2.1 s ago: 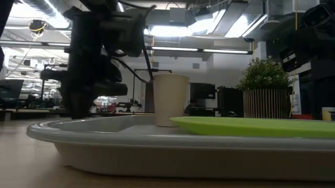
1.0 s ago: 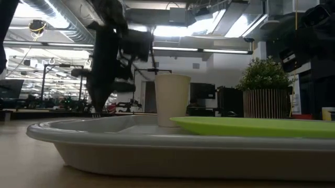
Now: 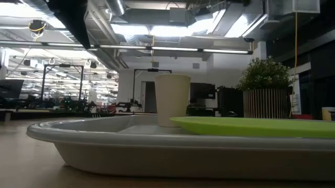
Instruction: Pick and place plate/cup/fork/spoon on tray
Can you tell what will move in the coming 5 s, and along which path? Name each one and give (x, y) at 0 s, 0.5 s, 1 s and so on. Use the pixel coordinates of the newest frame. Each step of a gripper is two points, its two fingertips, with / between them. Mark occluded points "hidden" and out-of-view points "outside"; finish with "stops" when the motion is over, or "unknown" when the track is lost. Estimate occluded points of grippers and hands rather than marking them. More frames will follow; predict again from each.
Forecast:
robot's left gripper: (90, 48)/(90, 48) (46, 54)/(46, 54) outside outside outside outside outside outside outside outside outside
robot's right gripper: outside (151, 27)/(153, 30) (126, 66)/(128, 70) (109, 86)/(114, 88) (98, 93)/(103, 95) (99, 108)/(104, 109) (94, 107)/(99, 108) (97, 113)/(102, 113) (109, 113)/(114, 114) (120, 118)/(125, 119) (124, 123)/(129, 123)

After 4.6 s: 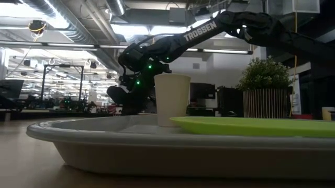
metal fork: hidden hidden (127, 98) (173, 45) (238, 32) hidden hidden hidden hidden hidden hidden
robot's left gripper: outside outside outside outside outside outside outside outside outside (80, 38)/(80, 38) (96, 75)/(96, 75)
robot's right gripper: (122, 120)/(126, 120) (125, 123)/(128, 124) (115, 96)/(117, 96) (163, 48)/(165, 48) (222, 37)/(225, 37) (325, 99)/(330, 100) outside outside (250, 6)/(261, 14) outside/(250, 1) (257, 15)/(266, 22)

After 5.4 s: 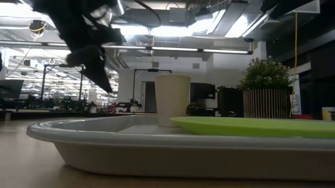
grey plastic tray: (191, 146) (191, 146) (191, 146) (191, 146) (192, 146) (198, 147) stops
robot's left gripper: (111, 92)/(111, 92) (118, 112)/(118, 112) (122, 122)/(122, 122) (126, 120)/(126, 120) (128, 118)/(128, 118) (126, 129)/(126, 129) (105, 130)/(105, 130) (88, 104)/(88, 104) (94, 98)/(94, 98) (116, 87)/(116, 87) (147, 53)/(147, 53)
robot's right gripper: (265, 11)/(274, 19) (268, 11)/(276, 19) (267, 10)/(276, 18) (267, 10)/(276, 18) (267, 10)/(276, 18) (267, 10)/(276, 18) (268, 11)/(277, 19) (267, 10)/(276, 18) outside outside outside

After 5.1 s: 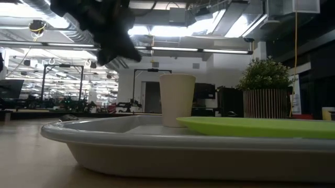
metal spoon: (69, 119) (69, 119) (69, 119) (69, 119) (69, 119) (69, 119) (64, 119) (48, 122) stops
robot's left gripper: (142, 58)/(142, 58) (121, 80)/(121, 80) (109, 98)/(109, 98) (111, 97)/(111, 97) (107, 101)/(107, 101) (85, 127)/(85, 127) (59, 132)/(59, 132) (61, 87)/(61, 87) (36, 108)/(38, 109) (51, 107)/(54, 108) (55, 108)/(60, 109)
robot's right gripper: outside outside (261, 29)/(266, 30) (227, 43)/(228, 44) (218, 50)/(217, 51) (225, 46)/(223, 49) (225, 47)/(223, 49) (225, 47)/(223, 49) (226, 51)/(225, 54) (227, 50)/(225, 53) (228, 49)/(225, 52)

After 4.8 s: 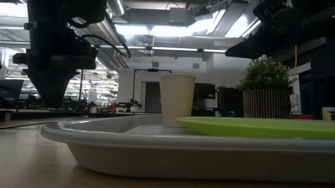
metal spoon: (48, 122) (48, 122) (48, 122) (58, 118) (68, 113) (98, 115) (140, 120) (158, 125) stops
robot's left gripper: (53, 106)/(58, 108) (55, 109)/(60, 110) (49, 121)/(53, 123) (42, 132)/(47, 133) (52, 126)/(52, 126) (99, 84)/(99, 84) (143, 104)/(143, 104) (151, 128)/(153, 128) (151, 128)/(157, 126) (162, 84)/(169, 81) (151, 18)/(153, 16)
robot's right gripper: (228, 50)/(225, 53) (229, 48)/(226, 52) (232, 46)/(227, 50) (232, 46)/(227, 51) (242, 26)/(235, 34) outside outside outside outside outside/(325, 2) outside/(327, 12)

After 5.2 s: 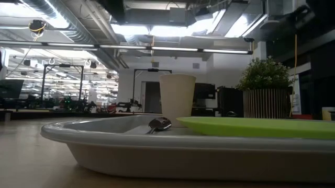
robot's left gripper: (126, 24)/(127, 24) (86, 64)/(88, 64) (88, 65)/(89, 63) (86, 61)/(85, 59) (85, 65)/(82, 63) stops
robot's right gripper: outside outside outside outside outside (284, 21)/(273, 31) (296, 71)/(288, 77) (278, 42)/(273, 53) (303, 97)/(301, 104) (318, 103)/(317, 104) (334, 124)/(334, 124)

